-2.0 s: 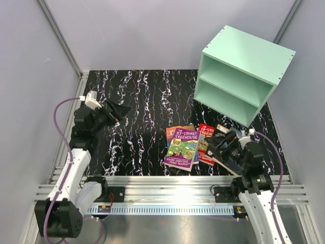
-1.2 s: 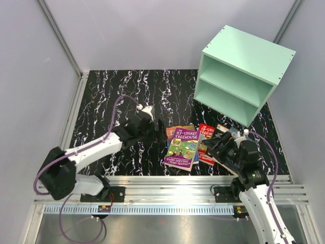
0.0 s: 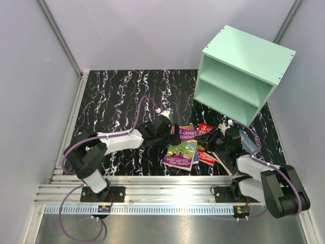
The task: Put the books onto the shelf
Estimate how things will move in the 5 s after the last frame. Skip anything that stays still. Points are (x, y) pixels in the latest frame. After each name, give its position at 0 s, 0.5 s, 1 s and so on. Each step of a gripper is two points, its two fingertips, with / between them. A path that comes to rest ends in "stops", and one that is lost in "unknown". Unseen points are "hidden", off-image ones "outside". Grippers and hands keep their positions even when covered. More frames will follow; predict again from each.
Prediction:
purple Treehouse book: (182, 149) (181, 149) (189, 125) (222, 69) (243, 44) (242, 47) (234, 44) (230, 42) stops
robot's left gripper: (165, 141)/(180, 142) (166, 141)/(182, 143) (159, 130)/(176, 131) (143, 153)/(159, 154) (146, 150)/(161, 151) (146, 152)/(161, 153) (146, 152)/(161, 154) (146, 152)/(162, 153) (146, 152)/(162, 153) (146, 152)/(162, 153) (154, 142)/(170, 143)
robot's right gripper: (195, 137)/(197, 141) (194, 138)/(195, 140) (202, 113)/(204, 115) (230, 48)/(233, 50) (262, 35)/(263, 39) (260, 38)/(260, 42) (250, 36)/(250, 40) (248, 37)/(249, 41) (255, 31)/(262, 47) (244, 61)/(257, 73) (195, 129)/(207, 136)

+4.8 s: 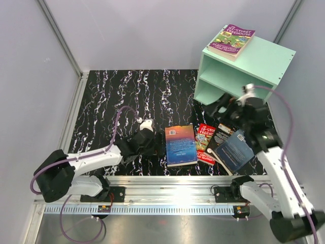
blue and orange book: (181, 145) (181, 145) (181, 145) (179, 144) (179, 146) (179, 147) (183, 146) (186, 145) (189, 145) (192, 145) (191, 133)
red Treehouse book: (207, 144) (207, 144) (207, 144) (207, 145) (208, 146) (209, 147) (213, 147) stops
black book: (223, 145) (224, 145) (225, 146) (225, 146) (227, 146) (228, 146) (230, 146) stops
dark blue book: (236, 151) (236, 152) (238, 153) (239, 153) (241, 153) (242, 153) (246, 152) stops
robot's left gripper: (149, 148)/(165, 148) (155, 144)/(171, 144) (158, 142)/(172, 141) (169, 134)/(172, 133) (171, 129)/(172, 129) (172, 134)/(173, 133) (174, 135)/(175, 135) (173, 141)/(185, 139) (178, 153)/(187, 152) (183, 156)/(184, 155) (180, 143)/(183, 143)
robot's right gripper: (205, 107)/(217, 114) (191, 134)/(203, 141) (186, 138)/(196, 146) (185, 139)/(193, 146) (182, 147)/(187, 151) (187, 150)/(192, 154) (193, 149)/(195, 150) (196, 143)/(196, 143) (200, 142)/(200, 142) (202, 146)/(202, 146) (193, 133)/(205, 139)

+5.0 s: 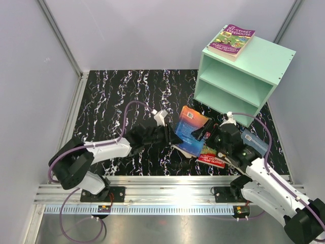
blue and orange book: (191, 132) (185, 130) (184, 117) (188, 114) (192, 109) (191, 102) (189, 97) (193, 95) (193, 93) (192, 94) (192, 98)
robot's left gripper: (180, 142)/(183, 142) (177, 140)/(180, 139) (179, 128)/(181, 127) (184, 121)/(184, 119) (185, 121)/(186, 119) (184, 119)/(186, 117) (184, 111)/(184, 109) (183, 109)/(184, 107) (182, 108)/(182, 106) (181, 110)/(181, 108) (179, 113)/(180, 112)
robot's right gripper: (193, 133)/(205, 140) (190, 135)/(200, 142) (188, 126)/(193, 133) (191, 118)/(191, 124) (193, 120)/(193, 125) (194, 123)/(196, 128) (194, 127)/(194, 132) (206, 128)/(199, 127) (208, 127)/(200, 125) (205, 118)/(198, 118) (201, 112)/(197, 113)

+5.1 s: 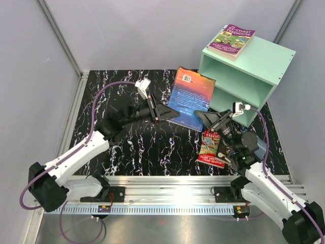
blue and orange book: (191, 99) (192, 94) (221, 36) (234, 29) (238, 34) (248, 35) (239, 38) stops
robot's left gripper: (178, 114)/(180, 113) (172, 112)/(181, 111) (148, 132)/(162, 131) (143, 148)/(157, 147) (144, 149)/(158, 148) (144, 149)/(158, 149) (145, 150)/(159, 149) stops
robot's right gripper: (196, 110)/(195, 112) (197, 105)/(198, 106) (222, 46)/(225, 49) (231, 36)/(232, 40) (242, 37)/(244, 41) (250, 37)/(251, 42) (244, 40)/(244, 46) (247, 36)/(249, 49) (252, 40)/(259, 55) (250, 44)/(257, 58) (241, 39)/(248, 52)

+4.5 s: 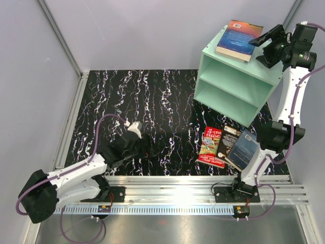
red Treehouse book: (214, 147) (214, 147) (214, 147) (214, 147) (214, 147) (214, 147) (214, 147) (214, 147) (207, 147) (183, 147) (168, 142)
black book: (232, 146) (232, 146) (232, 146) (232, 146) (232, 146) (232, 146) (232, 146) (232, 146) (224, 145) (199, 144) (185, 139)
dark blue book: (247, 151) (247, 151) (247, 151) (247, 151) (247, 151) (247, 151) (247, 151) (247, 151) (238, 152) (213, 148) (197, 143)
robot's left gripper: (145, 151)/(159, 150) (146, 151)/(160, 150) (146, 151)/(160, 150) (146, 151)/(160, 150) (158, 148)/(172, 149) (177, 145)/(190, 146) (176, 150)/(189, 152) (176, 154)/(188, 155) (178, 152)/(190, 153) (170, 148)/(182, 149) (160, 142)/(173, 142)
robot's right gripper: (250, 43)/(257, 58) (240, 39)/(247, 52) (236, 37)/(243, 50) (254, 48)/(264, 62) (251, 104)/(263, 119) (228, 136)/(238, 151) (228, 135)/(241, 148) (224, 140)/(239, 148) (222, 148)/(227, 150) (199, 146)/(203, 147) (179, 131)/(193, 136)

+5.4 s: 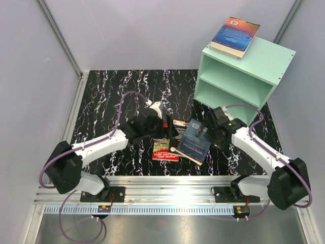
red Treehouse book: (167, 142) (166, 142) (165, 141) (160, 138) stops
black book: (183, 138) (182, 138) (181, 138) (176, 135) (174, 133) stops
dark blue book: (195, 141) (195, 141) (190, 137) (187, 132) (188, 136) (192, 140) (214, 117) (238, 99) (241, 98) (243, 98) (245, 98)
robot's left gripper: (164, 134)/(178, 134) (176, 132)/(189, 133) (179, 132)/(192, 134) (175, 129)/(188, 130) (179, 138)/(181, 138) (185, 141)/(186, 141) (206, 119)/(207, 119) (228, 99)/(229, 99) (236, 102)/(237, 101) (229, 104)/(230, 103) (235, 96)/(237, 95)
robot's right gripper: (198, 136)/(213, 145) (199, 143)/(211, 154) (192, 139)/(200, 149) (188, 137)/(189, 138) (190, 141)/(192, 142) (201, 137)/(211, 149) (241, 128)/(250, 143) (246, 136)/(256, 151) (251, 138)/(262, 153) stops

